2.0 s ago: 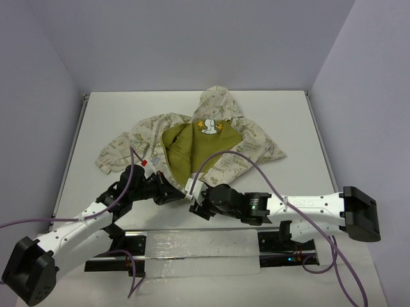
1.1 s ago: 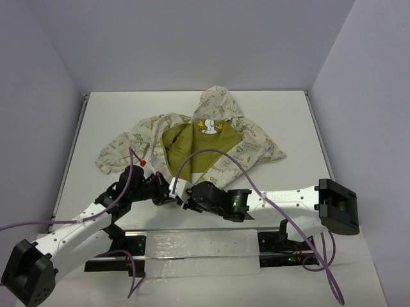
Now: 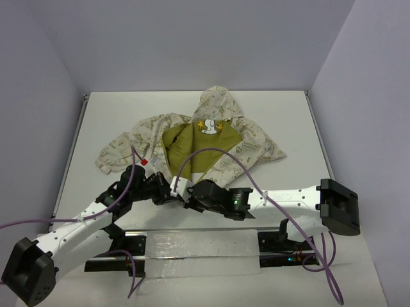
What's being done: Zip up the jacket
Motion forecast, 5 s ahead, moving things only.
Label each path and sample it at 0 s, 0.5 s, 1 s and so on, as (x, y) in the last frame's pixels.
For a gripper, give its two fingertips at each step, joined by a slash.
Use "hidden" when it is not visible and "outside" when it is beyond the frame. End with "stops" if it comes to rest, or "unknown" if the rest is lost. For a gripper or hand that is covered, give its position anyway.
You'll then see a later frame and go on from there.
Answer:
robot's right gripper: (186, 197)/(186, 197) (182, 198)/(183, 195) (182, 199)/(184, 194) (181, 201)/(185, 191) (182, 204)/(186, 194) (184, 199)/(185, 196) (184, 200)/(185, 197) (186, 196)/(186, 196) (184, 192)/(184, 192) (184, 187)/(184, 187) (191, 187)/(191, 187)

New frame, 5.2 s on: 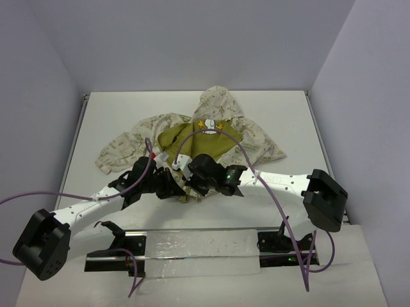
cream and green hooded jacket: (193, 145) (193, 145) (193, 145) (193, 146) (194, 146) (200, 137) (203, 123) (194, 121) (192, 147) (193, 142) (189, 134)
robot's left gripper: (185, 194)/(185, 194) (184, 193)/(184, 193) (183, 194)/(183, 194) (181, 200)/(181, 200) (176, 203)/(176, 203) (165, 172)/(165, 172) (114, 81)/(114, 81) (109, 97)/(109, 97) (102, 140)/(102, 140) (96, 118)/(96, 118) (81, 101)/(100, 87)
robot's right gripper: (192, 186)/(192, 186) (191, 186)/(191, 186) (190, 185)/(190, 185) (192, 168)/(192, 168) (199, 143)/(199, 143) (227, 112)/(227, 112) (249, 87)/(249, 87) (249, 93)/(249, 93) (243, 143)/(243, 143) (253, 109)/(253, 109) (250, 99)/(273, 100)

